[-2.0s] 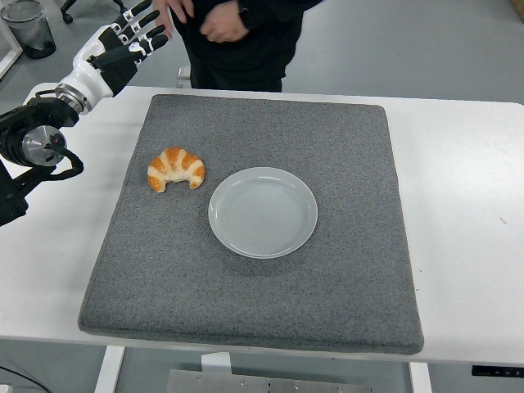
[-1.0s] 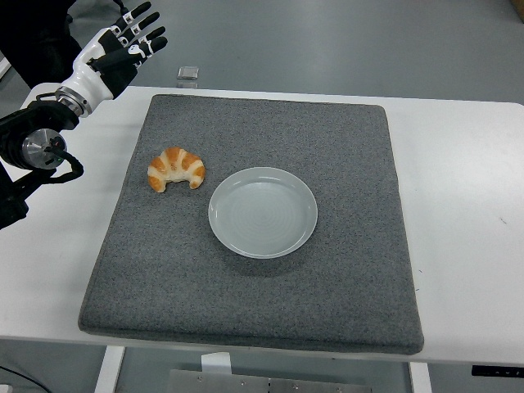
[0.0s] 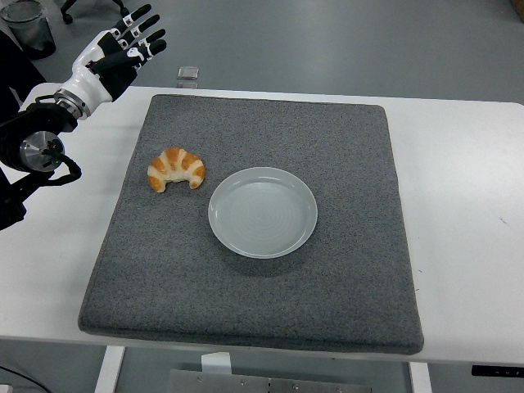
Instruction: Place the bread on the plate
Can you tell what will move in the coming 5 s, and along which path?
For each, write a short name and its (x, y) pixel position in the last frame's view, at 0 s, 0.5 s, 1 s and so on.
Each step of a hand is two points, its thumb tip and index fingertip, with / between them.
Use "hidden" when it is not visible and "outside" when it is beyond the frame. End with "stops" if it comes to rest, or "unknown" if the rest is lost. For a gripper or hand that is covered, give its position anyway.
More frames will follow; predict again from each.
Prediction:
croissant: (176, 168) (176, 168) (176, 168) (176, 168) (176, 168) (176, 168) (176, 168) (178, 166) (178, 169) (171, 151) (158, 98)
black and white robot hand: (166, 43)/(165, 31) (179, 46)/(176, 28) (187, 127)/(188, 74) (161, 166)/(186, 104) (175, 185)/(192, 125) (183, 190)/(202, 133) (187, 189)/(205, 133) (191, 183)/(206, 151) (191, 183)/(205, 160) (184, 164)/(197, 143) (172, 112)/(186, 89)

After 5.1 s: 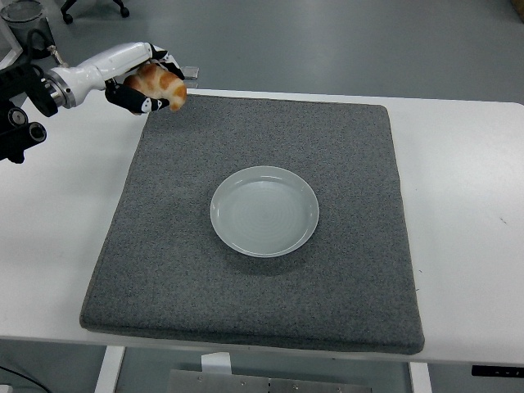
croissant: (156, 88) (162, 33) (216, 28) (278, 79) (271, 159) (264, 197) (259, 203) stops
black and white robot hand: (169, 102)/(184, 79) (178, 50)/(194, 24) (230, 47)/(250, 20) (289, 99)/(314, 75) (279, 174)/(305, 158) (271, 210)/(295, 195) (267, 216)/(289, 200) stops

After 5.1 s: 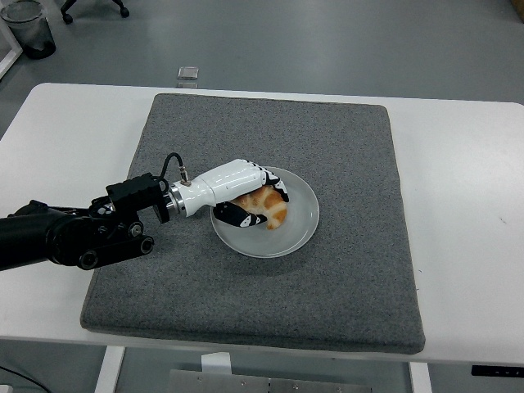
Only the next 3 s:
croissant: (258, 205) (260, 197) (263, 188) (257, 192) stops
black and white robot hand: (267, 219)/(287, 201) (267, 214)/(299, 172) (266, 202)/(296, 140) (264, 163)/(276, 99) (239, 105)/(230, 60) (196, 51)/(181, 31) (168, 30)/(156, 22)

